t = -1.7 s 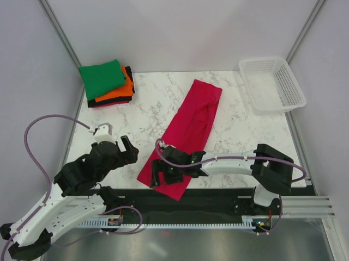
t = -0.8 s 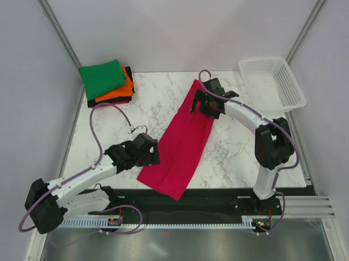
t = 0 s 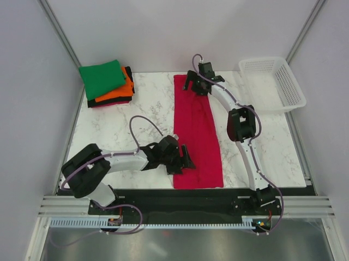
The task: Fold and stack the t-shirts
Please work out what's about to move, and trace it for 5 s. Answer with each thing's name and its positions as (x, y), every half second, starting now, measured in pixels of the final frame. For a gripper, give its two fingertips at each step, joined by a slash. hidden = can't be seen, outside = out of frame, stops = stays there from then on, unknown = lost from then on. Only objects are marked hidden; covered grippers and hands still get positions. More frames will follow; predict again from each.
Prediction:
crimson t-shirt: (196, 135) (197, 134) (197, 134) (197, 134) (197, 134) (197, 136) (196, 126) (195, 117) (195, 114) stops
robot's left gripper: (183, 172)/(195, 168) (179, 174)/(193, 171) (165, 176)/(178, 172) (172, 185)/(184, 181) (178, 183)/(180, 182) (178, 182)/(178, 182) (173, 160)/(173, 160) (171, 125)/(171, 125) (172, 114)/(173, 113) (159, 125)/(168, 121) (165, 146)/(175, 141)
robot's right gripper: (183, 90)/(197, 94) (183, 87)/(196, 92) (208, 105)/(224, 111) (221, 172)/(231, 176) (222, 180)/(223, 180) (221, 184)/(221, 184) (220, 156)/(220, 156) (216, 121)/(216, 121) (215, 116)/(216, 116) (213, 114)/(229, 119) (214, 142)/(226, 147)

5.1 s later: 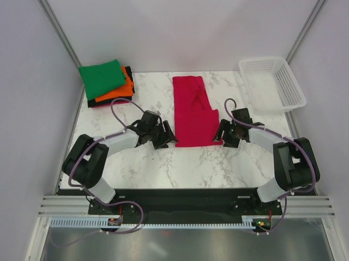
crimson t-shirt: (195, 114) (195, 114) (194, 120) (190, 138) (189, 138) (188, 135) (188, 133) (188, 134) (188, 134) (188, 134) (185, 136)
robot's left gripper: (168, 146)/(177, 141) (177, 146)/(181, 144) (179, 146)/(179, 146) (168, 160)/(168, 160) (163, 138)/(163, 138) (160, 117)/(162, 115) (150, 119)/(162, 113) (167, 150)/(178, 145) (158, 148)/(170, 144) (135, 137)/(150, 135) (118, 146)/(135, 143)
robot's right gripper: (213, 141)/(224, 145) (215, 140)/(219, 142) (217, 145)/(217, 145) (224, 157)/(224, 157) (219, 138)/(219, 138) (207, 115)/(211, 117) (197, 115)/(210, 119) (194, 148)/(205, 152) (198, 141)/(212, 144) (204, 123)/(216, 128) (195, 119)/(203, 122)

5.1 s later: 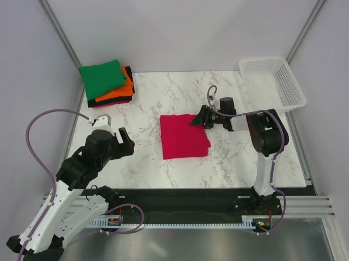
crimson t-shirt: (184, 136) (169, 141) (149, 109) (116, 100) (149, 108) (184, 131) (190, 130) (190, 131) (194, 134) (165, 118) (137, 94)
robot's left gripper: (115, 146)/(133, 143) (111, 146)/(129, 142) (103, 146)/(121, 140) (97, 147)/(116, 140) (95, 147)/(113, 139) (113, 140)/(132, 135) (152, 130)/(167, 127) (166, 120)/(177, 116) (180, 123)/(180, 123) (159, 100)/(159, 100) (127, 72)/(127, 72)
robot's right gripper: (190, 125)/(194, 127) (175, 127)/(175, 127) (144, 98)/(144, 98) (119, 85)/(119, 85) (142, 102)/(142, 102) (191, 113)/(205, 117) (211, 114)/(230, 115) (210, 130)/(226, 130) (211, 136)/(227, 136) (211, 134)/(227, 133) (210, 138)/(225, 137)

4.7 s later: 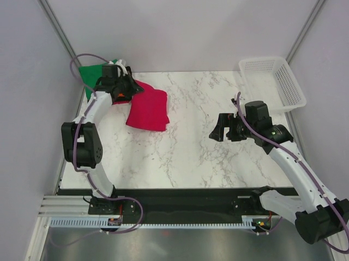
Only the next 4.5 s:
crimson t-shirt: (148, 108) (129, 86) (115, 70) (112, 75) (109, 79) stops
robot's left gripper: (144, 90)/(144, 90) (119, 62)/(119, 62) (109, 51)/(109, 51) (103, 59)/(103, 59) (92, 66)/(92, 66) (86, 74)/(95, 63) (64, 73)/(75, 58) (90, 122)/(102, 110) (95, 144)/(106, 133) (100, 140)/(113, 131)
robot's right gripper: (210, 136)/(226, 135) (209, 138)/(225, 137) (207, 140)/(221, 139) (205, 143)/(219, 143) (192, 146)/(207, 145) (193, 146)/(208, 143) (203, 145)/(219, 142) (204, 146)/(219, 142) (209, 149)/(223, 145) (210, 152)/(224, 148)

